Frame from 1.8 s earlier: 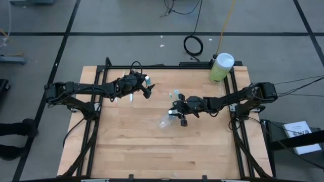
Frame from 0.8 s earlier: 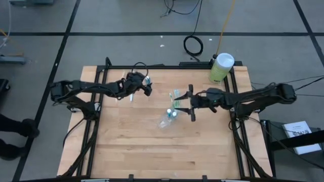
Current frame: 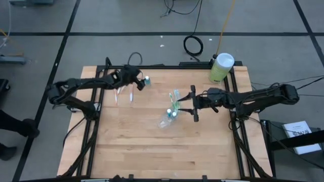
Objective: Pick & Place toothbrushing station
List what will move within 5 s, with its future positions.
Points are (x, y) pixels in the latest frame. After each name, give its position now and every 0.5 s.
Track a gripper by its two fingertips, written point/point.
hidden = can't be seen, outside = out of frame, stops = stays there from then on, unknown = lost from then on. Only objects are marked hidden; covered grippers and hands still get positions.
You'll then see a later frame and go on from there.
robot's left gripper: (137, 70)/(145, 79) (142, 71)/(147, 80) (143, 73)/(147, 81) (144, 74)/(148, 82) (144, 75)/(149, 83) (142, 73)/(148, 83) (142, 69)/(147, 79) (145, 71)/(149, 81) (146, 72)/(148, 83) (147, 75)/(147, 81) (147, 75)/(148, 80)
robot's right gripper: (179, 108)/(178, 100) (190, 100)/(190, 93) (202, 99)/(203, 93) (206, 97)/(208, 92) (204, 97)/(205, 94) stops

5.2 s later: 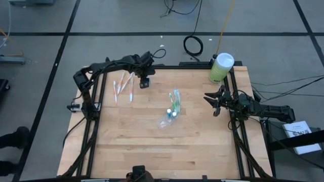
small blue toothpaste tube with white cap: (148, 81) (148, 81) (148, 81) hidden hidden (150, 82) (152, 84) (152, 92) (156, 103) (163, 106) (169, 113)
robot's left gripper: (147, 76)/(148, 81) (147, 77)/(148, 82) (147, 76)/(147, 81) (148, 78)/(148, 81) (147, 77)/(148, 81) (149, 80)/(150, 83) (151, 81)/(152, 84) (151, 88)/(151, 92) (156, 99)/(155, 104) (161, 101)/(161, 106) (168, 108)/(167, 112)

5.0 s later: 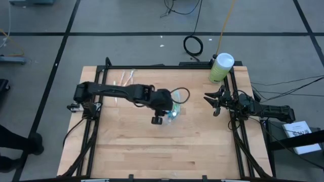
small blue toothpaste tube with white cap: (169, 113) (169, 114) (170, 115) (170, 116) (171, 118) (171, 120) stops
robot's left gripper: (168, 108)/(167, 112) (168, 110)/(168, 114) (169, 112)/(169, 116) (170, 112)/(169, 116) (170, 114)/(169, 118) (170, 116)/(170, 120) (170, 115)/(169, 120) (171, 112)/(169, 119) (165, 100)/(164, 108) (149, 87)/(151, 94) (132, 84)/(134, 91)

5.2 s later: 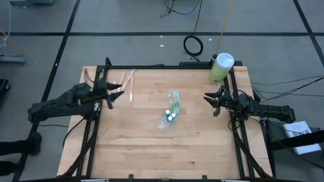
wrapped orange and white toothbrush: (115, 93) (115, 93) (115, 93) (115, 93) (115, 93) (115, 93) (115, 93) (115, 91) (116, 82) (125, 77) (134, 88)
robot's left gripper: (122, 85)/(124, 91) (109, 84)/(114, 84) (112, 87)/(117, 86) (113, 84)/(118, 83) (111, 86)/(117, 85) (111, 87)/(117, 86) (113, 86)/(115, 85) (114, 85)/(115, 85) (117, 77)/(118, 77) (125, 72)/(126, 72) (135, 80)/(135, 81)

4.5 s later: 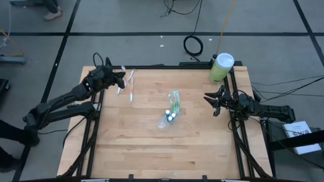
wrapped orange and white toothbrush: (125, 77) (134, 88) (144, 99) (155, 111) (159, 115) stops
robot's left gripper: (125, 72)/(126, 72) (135, 80)/(135, 81) (144, 95)/(144, 95) (155, 106)/(155, 106) (159, 109)/(159, 111) (160, 113)/(160, 114) (161, 116)/(161, 116) (161, 114)/(162, 116) (161, 112)/(161, 114) (161, 109)/(161, 111) (160, 107)/(161, 112)

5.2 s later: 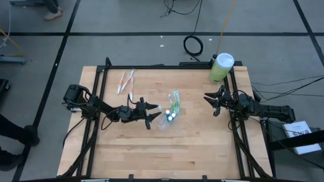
robot's left gripper: (160, 106)/(162, 112) (156, 97)/(159, 105) (128, 75)/(135, 79) (120, 76)/(127, 77) (119, 74)/(126, 75) (119, 77)/(125, 78) (120, 78)/(123, 78) (122, 80)/(122, 80) (121, 80)/(124, 81) (123, 81)/(124, 82) (123, 79)/(123, 79)

